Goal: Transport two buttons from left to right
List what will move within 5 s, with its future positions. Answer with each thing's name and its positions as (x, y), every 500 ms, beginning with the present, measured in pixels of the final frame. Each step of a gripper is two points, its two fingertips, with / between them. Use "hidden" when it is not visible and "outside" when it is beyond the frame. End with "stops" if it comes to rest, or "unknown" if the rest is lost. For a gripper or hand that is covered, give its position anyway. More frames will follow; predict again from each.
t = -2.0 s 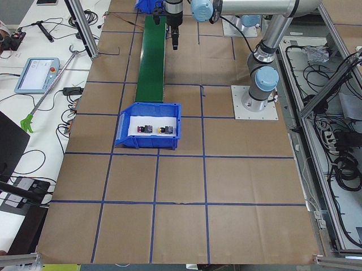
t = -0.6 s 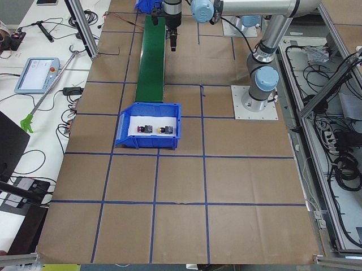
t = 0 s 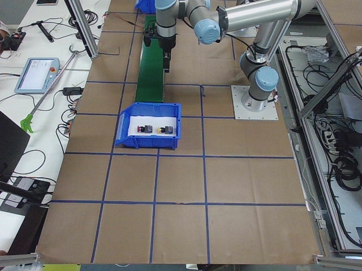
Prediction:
yellow-capped push button: (165, 130) (165, 130) (165, 130) (165, 130) (165, 130) (165, 130) (165, 130) (163, 128) (162, 126) (157, 109) (151, 89)
robot's left gripper: (167, 73)/(168, 60) (167, 102)/(169, 87) (166, 120)/(168, 104) (167, 128)/(169, 114) (166, 133)/(168, 119) (164, 134)/(165, 120) (164, 135)/(166, 122) (164, 133)/(165, 127) (161, 130)/(162, 124) (157, 120)/(158, 114) (147, 99)/(148, 93)

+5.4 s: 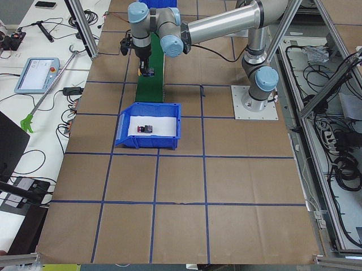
yellow-capped push button: (147, 72) (146, 76) (146, 79) (146, 79) (146, 77) (147, 76) hidden hidden hidden hidden (148, 62)
robot's left gripper: (146, 77)/(147, 72) (148, 77)/(149, 72) (146, 82)/(147, 77) (146, 84)/(147, 78) (146, 79)/(148, 68) (151, 66)/(153, 54) (150, 75)/(153, 62) (150, 103)/(153, 89) (146, 114)/(149, 99) (141, 123)/(144, 108) (140, 131)/(142, 116)

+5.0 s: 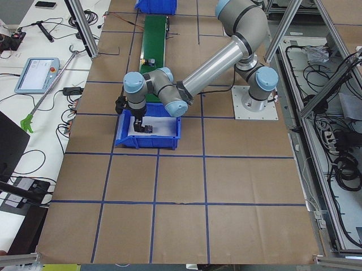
yellow-capped push button: (148, 62) (148, 60) (149, 57) (149, 55) (149, 52) (149, 51) hidden hidden (150, 43) hidden hidden
red-capped push button: (145, 129) (145, 129) (145, 129) (145, 127) (146, 124) (148, 116) (155, 101) (154, 85) (152, 72) (152, 78) (152, 84)
robot's left gripper: (140, 130)/(142, 116) (142, 134)/(144, 120) (142, 134)/(145, 121) (142, 129)/(143, 123) (141, 128)/(142, 122) (145, 119)/(146, 113) (153, 103)/(153, 98) (148, 87)/(148, 82) (149, 75)/(148, 71) (150, 79)/(150, 75) (150, 86)/(150, 82)
robot's right gripper: outside outside outside outside (173, 0)/outside (170, 2)/outside (166, 3)/outside (167, 3)/outside (167, 4)/outside (166, 5)/outside (159, 11)/(160, 4)

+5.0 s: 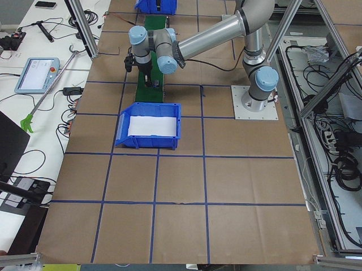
red-capped push button: (152, 84) (151, 88) (150, 88) (150, 85) (151, 82) (151, 79) (151, 76) (151, 74) (151, 71) (152, 68) (152, 65)
robot's left gripper: (150, 86)/(150, 81) (148, 89)/(148, 85) (148, 91)/(148, 84) (148, 85)/(149, 73) (158, 70)/(158, 58) (168, 57)/(168, 45) (171, 53)/(171, 42) stops
robot's right gripper: (160, 11)/(160, 3) (151, 14)/(152, 7) (150, 17)/(151, 10) (153, 21)/(155, 14) (151, 28)/(153, 21) (150, 32)/(152, 25) (151, 30)/(152, 26) (151, 8)/(151, 5) outside outside outside

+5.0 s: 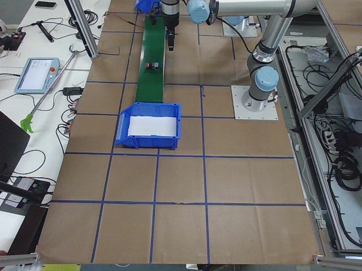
red-capped push button: (152, 66) (152, 63) (153, 60) (153, 58) (153, 55) (153, 53) (153, 50) (153, 48) (154, 46) (154, 44) (154, 41)
robot's right gripper: outside (166, 2)/outside (164, 3)/outside outside outside outside outside outside outside outside (157, 2)/outside

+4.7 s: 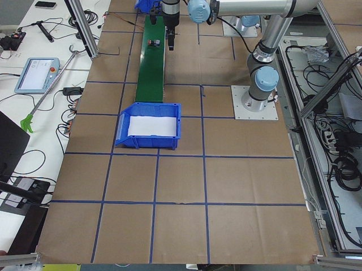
red-capped push button: (154, 43) (154, 41) (154, 39) (154, 36) (155, 34) (155, 32) hidden hidden hidden hidden hidden
robot's right gripper: outside (157, 3)/outside (155, 11)/(157, 3) (150, 24)/(152, 16) (150, 31)/(152, 23) (153, 35)/(155, 27) (157, 34)/(159, 27) (159, 25)/(160, 22) (154, 10)/(155, 7) outside outside

